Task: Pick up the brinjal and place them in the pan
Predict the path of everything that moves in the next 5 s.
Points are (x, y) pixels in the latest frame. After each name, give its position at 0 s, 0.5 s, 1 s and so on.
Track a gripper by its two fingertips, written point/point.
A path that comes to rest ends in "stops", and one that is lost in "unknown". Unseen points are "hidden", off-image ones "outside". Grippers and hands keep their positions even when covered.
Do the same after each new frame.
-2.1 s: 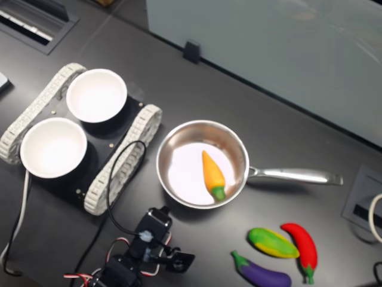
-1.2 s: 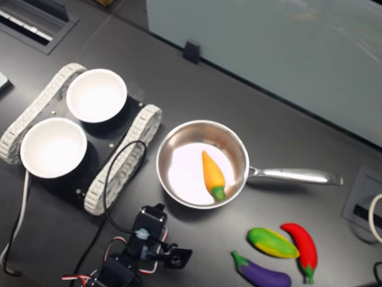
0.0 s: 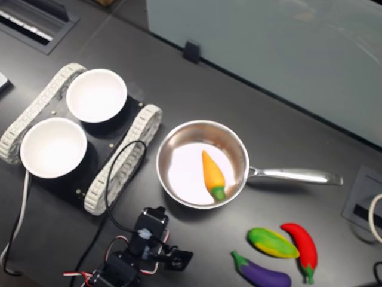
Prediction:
robot's right gripper: (160, 209)/(160, 210) (171, 213)/(170, 214) (177, 209)/(177, 210) (205, 217)/(204, 217) (245, 242)/(242, 243) (275, 263)/(258, 265) (292, 270)/(255, 274) (284, 270)/(247, 275) (279, 273)/(243, 279) (283, 276)/(240, 283) (280, 276)/(238, 284)

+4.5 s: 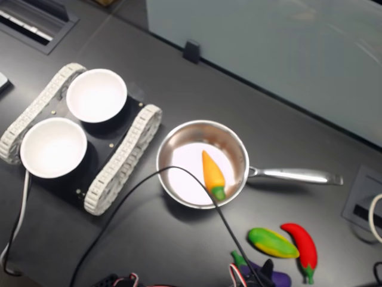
purple toy brinjal: (263, 273) (263, 273) (263, 273) (263, 273) (263, 273) (261, 274) (260, 275) (260, 277) (261, 277) (273, 270) (279, 252)
robot's right gripper: (283, 276)/(240, 283) (280, 276)/(238, 284) (282, 278)/(241, 285) (280, 279)/(241, 286) (273, 275)/(241, 281) (262, 275)/(242, 279) (254, 277)/(244, 279) (252, 278)/(246, 279) (252, 276)/(246, 277) (274, 269)/(266, 269) (284, 247)/(277, 247)

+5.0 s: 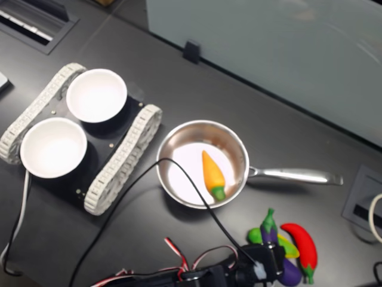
purple toy brinjal: (279, 252) (262, 216) (244, 180) (225, 163) (215, 155) (210, 152) (205, 148) (199, 154) (194, 162) (190, 168) (190, 168)
robot's right gripper: (284, 247)/(277, 247) (273, 210)/(267, 211) (248, 172)/(243, 175) (227, 155)/(223, 159) (217, 148)/(213, 153) (217, 145)/(209, 153) (211, 138)/(199, 154) (211, 117)/(192, 149) (212, 110)/(189, 151) (205, 121)/(191, 148) (186, 146)/(183, 151)

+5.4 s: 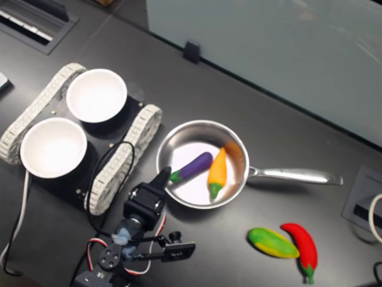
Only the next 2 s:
robot's right gripper: (167, 169)/(166, 171) (161, 188)/(161, 188) (162, 200)/(162, 201) (162, 206)/(162, 207) (162, 206)/(162, 207)

